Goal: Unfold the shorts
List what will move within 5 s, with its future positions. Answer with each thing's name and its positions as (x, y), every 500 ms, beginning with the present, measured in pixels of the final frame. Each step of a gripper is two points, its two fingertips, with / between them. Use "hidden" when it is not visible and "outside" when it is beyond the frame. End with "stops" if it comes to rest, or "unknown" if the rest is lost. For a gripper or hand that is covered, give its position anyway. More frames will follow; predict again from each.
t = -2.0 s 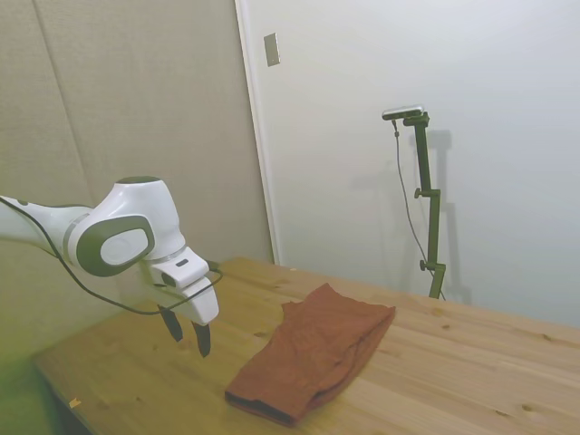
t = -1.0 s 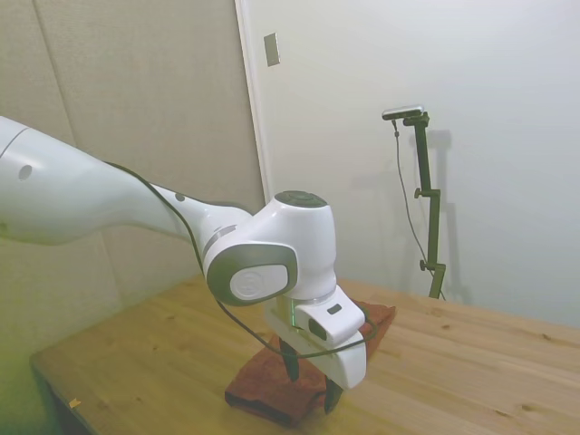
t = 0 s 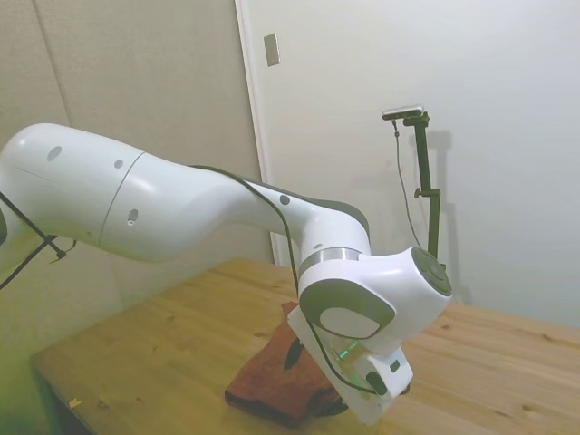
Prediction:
rust-red shorts: (310, 353) (310, 353) (310, 353) (309, 353) (307, 353) (303, 353) (297, 353) (288, 355) (278, 356) (271, 356) (271, 356)
gripper: (317, 414)/(290, 373) (308, 407)/(280, 369) (299, 401)/(277, 372) (291, 390)/(280, 377) (277, 377)/(276, 376) (249, 352)/(249, 352) (228, 348)/(228, 348) (201, 343)/(201, 343) (175, 358)/(175, 358) (176, 361)/(165, 360) (204, 322)/(184, 315)

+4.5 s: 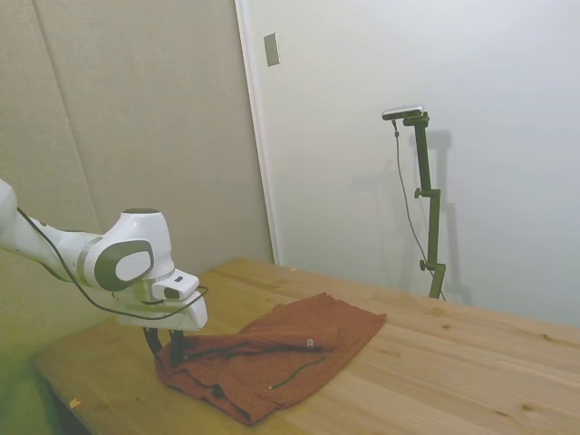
rust-red shorts: (271, 356) (271, 356) (271, 356) (271, 356) (271, 356) (271, 356) (271, 356) (270, 355) (269, 350) (269, 346) (270, 343)
gripper: (176, 361)/(165, 360) (204, 322)/(184, 315) (301, 340)/(280, 317) (328, 357)/(314, 327) (320, 353)/(307, 326) (318, 345)/(311, 331) (315, 340)/(314, 339) (302, 311)/(302, 311) (279, 282)/(279, 282) (276, 271)/(276, 271) (264, 267)/(264, 267)

